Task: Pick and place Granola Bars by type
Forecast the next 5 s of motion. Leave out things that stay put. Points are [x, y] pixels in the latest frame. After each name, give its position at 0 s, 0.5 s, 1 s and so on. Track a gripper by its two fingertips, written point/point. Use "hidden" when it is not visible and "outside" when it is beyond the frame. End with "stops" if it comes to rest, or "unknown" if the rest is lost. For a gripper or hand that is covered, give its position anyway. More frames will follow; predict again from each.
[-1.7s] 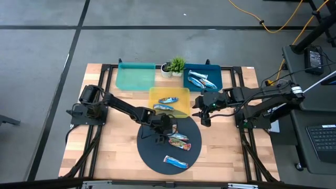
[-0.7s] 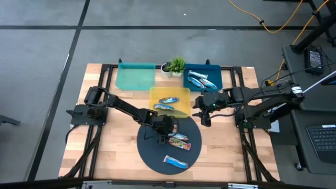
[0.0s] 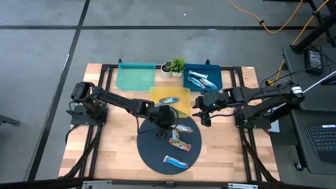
light blue granola bar with red end: [182, 128] [176, 114] [170, 100] [156, 80] [143, 69] [141, 68] [138, 72] [138, 76] [138, 79] [139, 82] hidden
robot's left gripper: [173, 127]/[173, 128] [174, 121]/[174, 122] [163, 102]/[163, 103] [151, 85]/[151, 86] [138, 73]/[139, 74] [136, 71]/[137, 72] [134, 75]/[134, 76] [132, 81]/[133, 81] [132, 82]/[132, 82] [132, 80]/[134, 82] [149, 82]/[150, 84]

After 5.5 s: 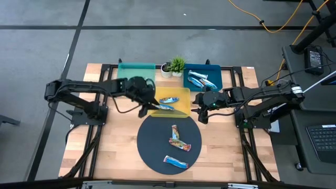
multicoloured granola bar with red ends: [175, 132] [175, 132] [175, 132] [175, 132] [175, 133] [175, 133] [175, 134] [176, 131] [176, 128] [176, 126] [177, 120]
red and green granola bar: [180, 144] [180, 144] [180, 144] [180, 144] [180, 144] [180, 144] [180, 144] [182, 141] [184, 138] [183, 136] [182, 135]
robot's left gripper: [160, 105]/[159, 109] [159, 118]/[158, 122] [171, 123]/[169, 127] [172, 126]/[169, 131] [176, 127]/[172, 134] [177, 128]/[173, 136] [177, 129]/[174, 134] [175, 130]/[174, 132] [173, 125]/[172, 127] [174, 120]/[174, 122] [174, 118]/[174, 120]

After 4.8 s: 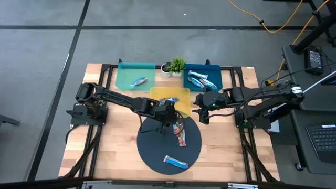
multicoloured granola bar with red ends: [176, 125] [178, 112] [170, 93] [151, 74] [133, 55] [132, 62] [131, 70] [132, 73] [132, 75] [132, 77] hidden
robot's left gripper: [174, 120]/[174, 122] [176, 106]/[175, 107] [165, 88]/[165, 89] [147, 69]/[148, 70] [128, 53]/[129, 54] [126, 61]/[127, 62] [127, 69]/[128, 70] [128, 70]/[129, 71] [128, 73]/[129, 73] [127, 73]/[130, 74] [139, 82]/[142, 84]

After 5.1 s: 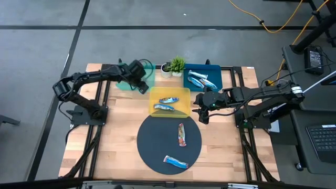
red and green granola bar: [182, 135] [182, 135] [182, 135] [182, 135] [182, 135] [182, 135] [181, 134] [181, 134] [181, 134] [180, 133] [180, 128]
robot's left gripper: [143, 84]/[146, 87] [163, 108]/[163, 111] [162, 114]/[162, 118] stops
robot's right gripper: [193, 110]/[194, 104] [193, 113]/[194, 107] [196, 131]/[192, 125] [192, 134]/[187, 129] [182, 128]/[177, 125] [187, 130]/[181, 127] [183, 129]/[178, 125] [184, 130]/[177, 125] [182, 129]/[179, 127] [181, 126]/[180, 126] [184, 123]/[184, 123]

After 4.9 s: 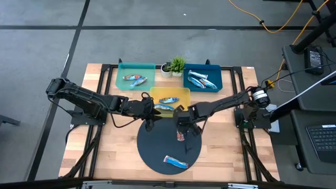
red and green granola bar: [180, 130] [180, 121] [176, 115] [173, 109] [170, 104] [167, 103] [167, 103] [168, 103] [168, 103] [164, 98] [146, 81]
robot's left gripper: [161, 114]/[162, 118] [161, 114]/[162, 118] [167, 110]/[167, 117] [169, 106]/[169, 119] [167, 103]/[168, 115] [164, 95]/[167, 106] [164, 100]/[166, 107] [166, 104]/[166, 105] [166, 104]/[166, 105] [163, 100]/[163, 100] [138, 79]/[138, 79]
robot's right gripper: [183, 124]/[183, 124] [185, 116]/[185, 116] [184, 107]/[184, 107] [181, 104]/[181, 104] [177, 103]/[177, 103] [176, 104]/[176, 104] [175, 104]/[175, 104] [175, 107]/[175, 107] [178, 109]/[178, 103] [191, 99]/[193, 91] [195, 95]/[197, 88]

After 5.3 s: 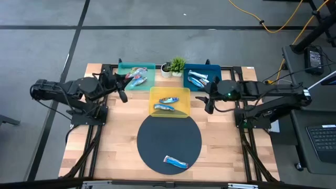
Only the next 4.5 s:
red and green granola bar: [136, 72] [133, 64] [131, 58] [133, 67] [136, 75] [138, 77] stops
robot's left gripper: [133, 75]/[134, 76] [123, 58]/[123, 59] [129, 60]/[130, 60] [133, 68]/[134, 68] [136, 76]/[137, 76] [137, 75]/[139, 77] [133, 70]/[137, 74] [131, 69]/[135, 73] [130, 74]/[133, 79] [132, 79]/[133, 84]
robot's right gripper: [196, 97]/[198, 90] [196, 98]/[198, 91] [196, 98]/[198, 91] [198, 100]/[199, 93] [198, 100]/[200, 93] [199, 100]/[200, 94] [199, 109]/[199, 102] [202, 130]/[200, 121] [198, 150]/[196, 139] [187, 166]/[187, 153]

